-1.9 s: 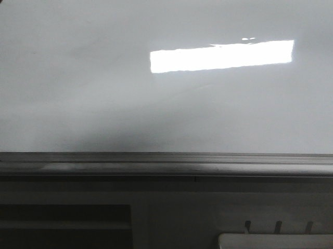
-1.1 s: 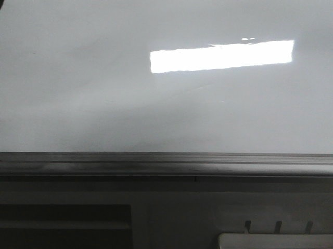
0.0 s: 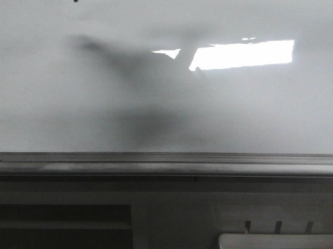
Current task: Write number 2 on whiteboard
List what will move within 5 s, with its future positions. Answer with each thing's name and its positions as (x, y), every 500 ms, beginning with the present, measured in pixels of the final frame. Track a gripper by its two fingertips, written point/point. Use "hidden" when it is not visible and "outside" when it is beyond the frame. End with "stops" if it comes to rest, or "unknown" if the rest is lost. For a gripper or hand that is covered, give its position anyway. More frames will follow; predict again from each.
black marker with taped red magnet: (76, 1) (90, 8) (92, 8) (106, 4) (129, 7) (108, 44) (143, 40) (263, 3) hidden hidden hidden

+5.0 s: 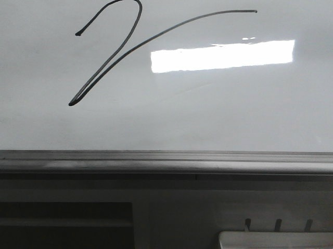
black marker with taped red magnet: hidden hidden hidden hidden (3, 13) (1, 9) (4, 17) (9, 21) (12, 23) (15, 26) (14, 29)
left gripper: outside outside outside outside (7, 43)/(0, 5) (4, 37)/(0, 1) (11, 49)/(0, 11) (19, 53)/(7, 16) (23, 52)/(10, 16) outside outside

